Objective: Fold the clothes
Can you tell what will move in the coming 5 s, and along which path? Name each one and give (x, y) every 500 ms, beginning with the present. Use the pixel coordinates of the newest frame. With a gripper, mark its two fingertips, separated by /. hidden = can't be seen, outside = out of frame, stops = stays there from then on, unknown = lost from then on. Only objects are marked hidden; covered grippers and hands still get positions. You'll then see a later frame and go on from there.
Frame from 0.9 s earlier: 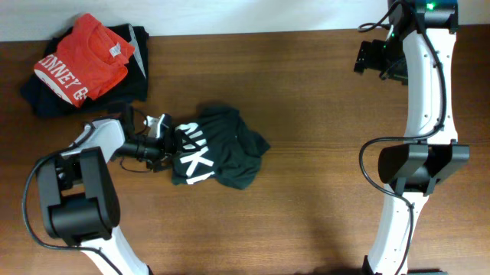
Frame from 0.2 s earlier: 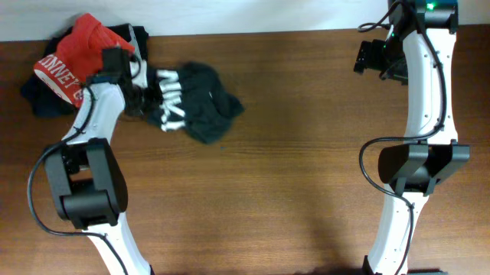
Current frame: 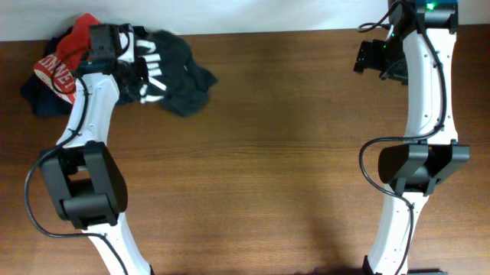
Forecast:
dark Nike shirt with white lettering: (170, 73) (120, 31) (93, 32) (91, 39) (90, 44) stops
robot's left gripper: (138, 72)/(138, 72) (95, 21)/(96, 21) (52, 40)/(54, 39) (25, 32)/(46, 22) (57, 54)/(84, 46) (47, 46)/(92, 35) (125, 150)/(172, 164) (127, 181)/(173, 191) (137, 164)/(180, 178) (123, 176)/(163, 173) (120, 178)/(159, 173)

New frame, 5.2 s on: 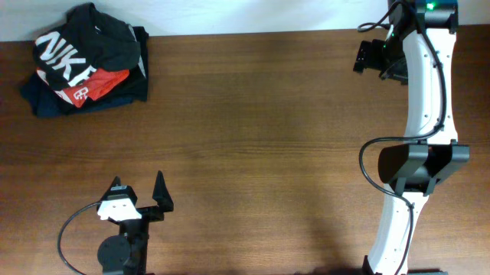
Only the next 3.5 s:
robot's right gripper: (362, 72)/(401, 82) (414, 49)/(468, 67) (438, 137)/outside (347, 173)/(391, 160) (336, 170)/(376, 160) (330, 172)/(366, 163) stops

